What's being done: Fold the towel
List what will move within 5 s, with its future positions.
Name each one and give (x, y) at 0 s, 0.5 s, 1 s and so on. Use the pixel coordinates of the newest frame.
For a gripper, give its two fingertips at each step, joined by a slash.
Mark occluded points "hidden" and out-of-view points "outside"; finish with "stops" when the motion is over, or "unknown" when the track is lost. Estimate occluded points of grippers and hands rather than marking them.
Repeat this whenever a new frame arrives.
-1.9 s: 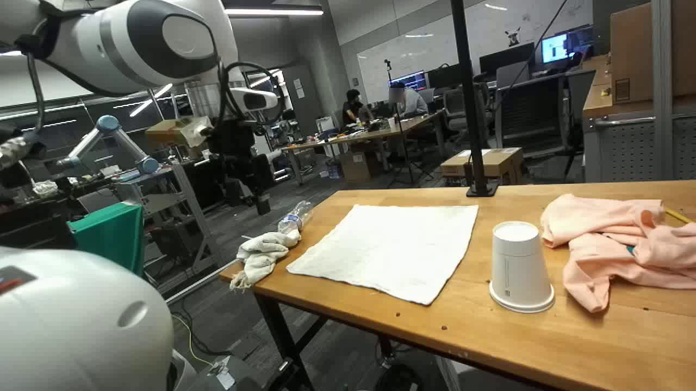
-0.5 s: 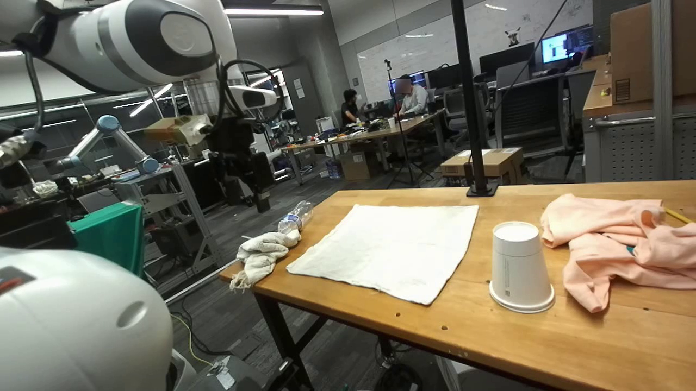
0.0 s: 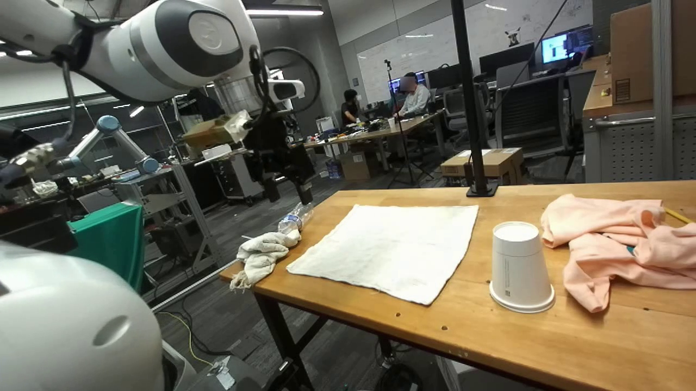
gripper: (307, 202)/(277, 200) (384, 206)/(348, 201) (419, 222)/(380, 215) (439, 250)/(401, 240) (444, 286)/(409, 271) (437, 304)/(404, 287) (434, 303)/(402, 285) (424, 293)/(410, 285) (417, 290)/(415, 289) (423, 277)/(421, 276) (411, 245)/(409, 245)

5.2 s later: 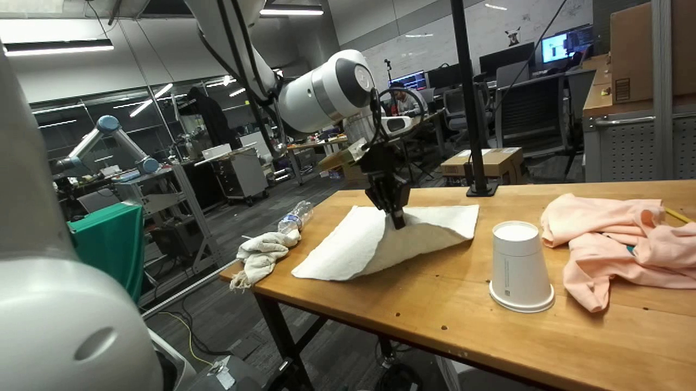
white towel: (382, 237) (380, 229) (377, 222) (368, 221) stops
gripper: (402, 229)/(400, 229) (378, 201)/(376, 201) (360, 192)/(359, 192) (344, 191)/(343, 191) (338, 190)/(336, 190) (342, 192)/(340, 192) (342, 195)/(341, 195) (342, 199)/(341, 199) (348, 200)/(346, 200) (348, 208)/(346, 208) (346, 214)/(341, 213)

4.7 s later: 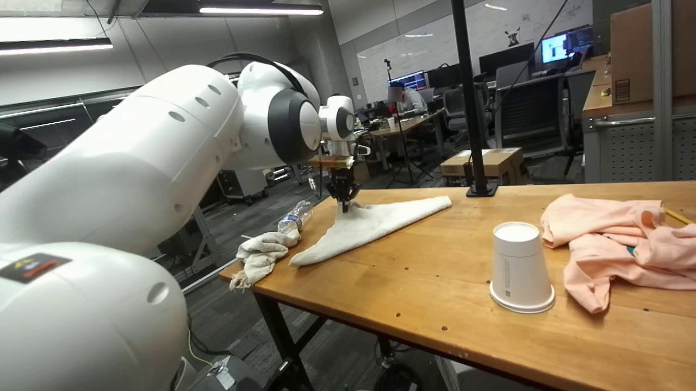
gripper: (345, 212)/(344, 212) (349, 210)/(340, 208) (371, 189)/(349, 187) (407, 176)/(383, 174) (438, 178)/(413, 176) (460, 193)/(433, 190) (458, 205)/(432, 201) (451, 212)/(425, 207) (450, 205)/(424, 201) (454, 207)/(429, 202) (457, 209)/(435, 204)

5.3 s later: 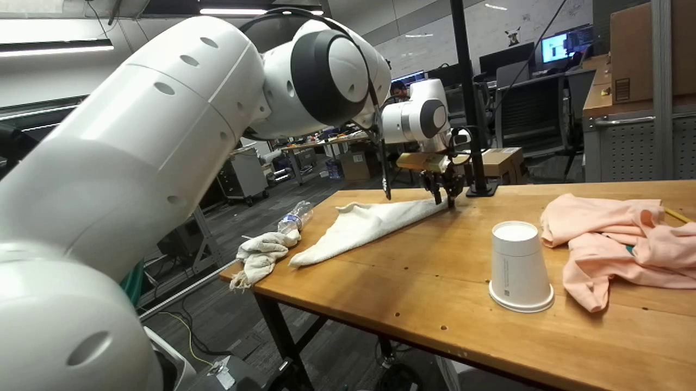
white towel: (364, 225) (364, 225) (363, 225) (362, 222) (358, 222) (352, 222) (346, 223) (341, 225) (336, 230) (334, 237) (333, 240)
gripper: (452, 206)/(440, 204) (439, 204)/(438, 204) (432, 186)/(431, 186) (415, 177)/(414, 177) (384, 171)/(384, 171) (363, 171)/(363, 171) (347, 171)/(346, 171) (328, 176)/(328, 177) (308, 205)/(308, 205) (302, 237)/(301, 237) (294, 245)/(293, 245)

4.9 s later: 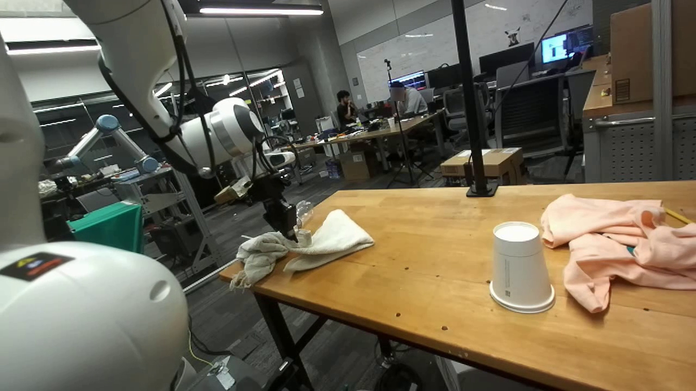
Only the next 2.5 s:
gripper: (294, 243)/(294, 243) (300, 251)/(300, 251) (321, 262)/(320, 262) (321, 263)/(318, 263) (327, 241)/(314, 241) (347, 216)/(330, 205)

